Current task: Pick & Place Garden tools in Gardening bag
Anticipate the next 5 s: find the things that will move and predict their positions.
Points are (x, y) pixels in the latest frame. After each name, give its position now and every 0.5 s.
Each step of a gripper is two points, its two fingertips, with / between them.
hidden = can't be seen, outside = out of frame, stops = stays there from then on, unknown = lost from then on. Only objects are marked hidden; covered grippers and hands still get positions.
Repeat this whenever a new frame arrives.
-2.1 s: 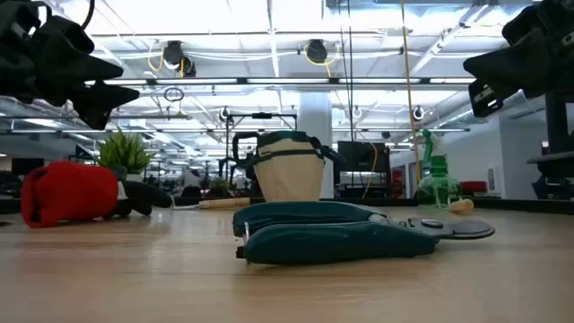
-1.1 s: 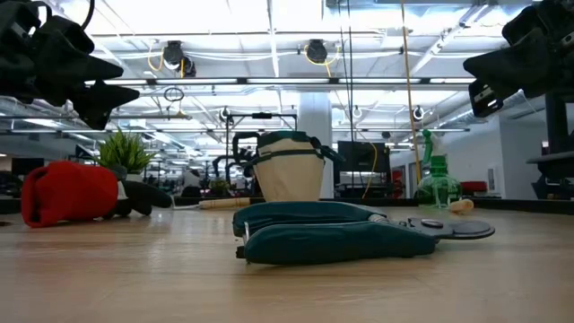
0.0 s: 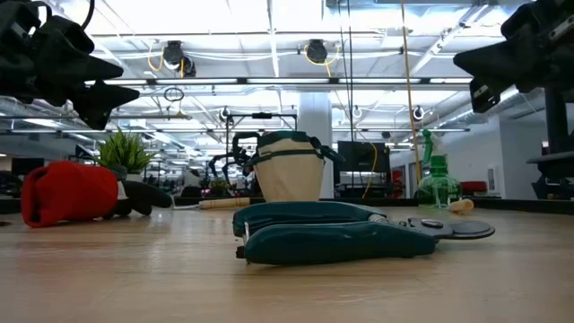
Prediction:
robot's left gripper: (139, 94)/(121, 73) (139, 94)/(121, 73) (149, 98)/(141, 85) (149, 34)/(140, 7) (142, 88)/(156, 74) (123, 115)/(139, 105) (115, 118)/(150, 101) (95, 124)/(123, 108) (71, 152)/(106, 145) (71, 166)/(117, 154) (63, 185)/(106, 185)
robot's right gripper: (461, 67)/(461, 67) (444, 70)/(444, 70) stops

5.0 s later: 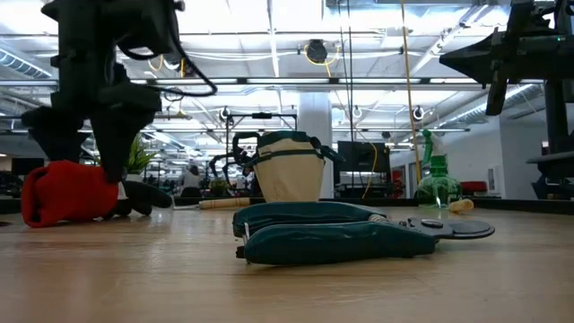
red and black gardening glove: (90, 194) (88, 196) (95, 192) hidden hidden hidden hidden hidden (267, 39) (277, 74) (282, 104)
robot's left gripper: (63, 185)/(106, 185) (65, 229)/(101, 237) (95, 218)/(105, 219) (184, 116)/(190, 108) outside outside outside (287, 15)/(293, 13) (282, 56)/(288, 53) (292, 94)/(298, 92) (293, 126)/(299, 125)

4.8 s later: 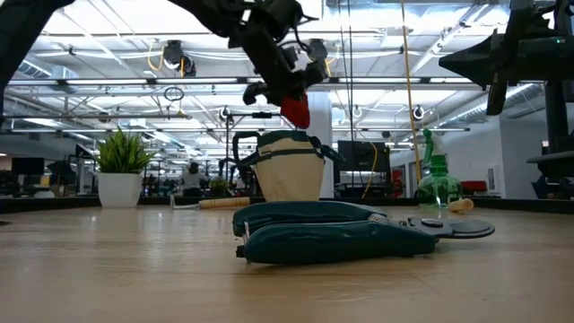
red and black gardening glove: (283, 95) (280, 117) (281, 122) (281, 124) hidden hidden hidden hidden hidden hidden hidden
robot's left gripper: (299, 113)/(304, 111) (291, 131)/(296, 130) (291, 138)/(297, 137) (286, 141)/(303, 139) (287, 140)/(304, 138) (284, 141)/(306, 138) (280, 136)/(311, 130) (274, 100)/(304, 89) (268, 64)/(298, 46) (262, 67)/(290, 51) (257, 69)/(285, 52)

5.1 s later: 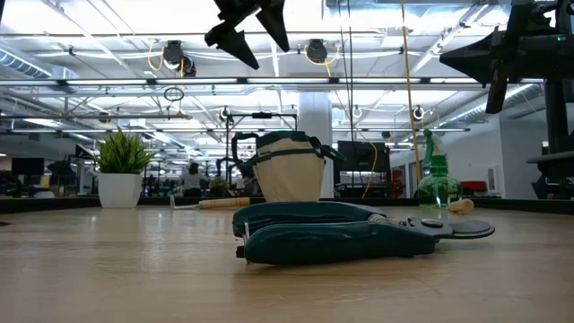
robot's left gripper: (257, 68)/(286, 50) (265, 57)/(293, 28) (275, 14)/outside (295, 68)/(324, 12) (298, 141)/(323, 101) (294, 143)/(329, 102) (297, 139)/(351, 88) (302, 146)/(346, 111) (293, 209)/(334, 211) (277, 231)/(311, 249) (308, 232)/(324, 236)

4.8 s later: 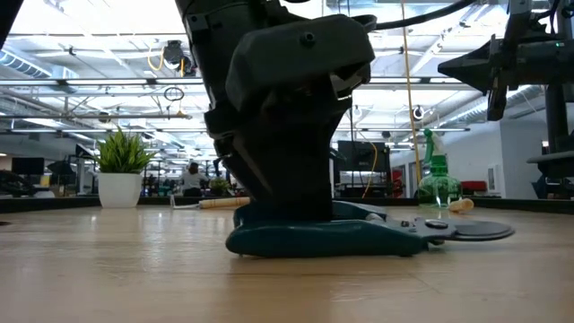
green pruning shears: (352, 231) (364, 226) (371, 196) (364, 120) hidden hidden hidden hidden hidden hidden hidden
robot's left gripper: (294, 232)/(320, 241) (321, 233)/(328, 234) (317, 216)/(323, 214) (344, 64)/(349, 55) outside outside outside outside outside outside outside

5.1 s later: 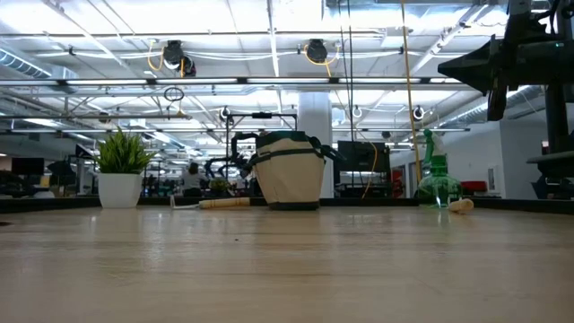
green pruning shears: hidden hidden (273, 52) (271, 84) (268, 116) (268, 134) (270, 136) (272, 135) hidden hidden hidden
robot's left gripper: outside (260, 11)/(261, 15) (252, 37)/(251, 41) (254, 56)/(252, 59) (266, 97)/(263, 100) (271, 123)/(268, 126) (278, 117)/(275, 120) (279, 120)/(275, 122) (283, 121)/(277, 126) (285, 106)/(280, 111) (273, 70)/(273, 76)

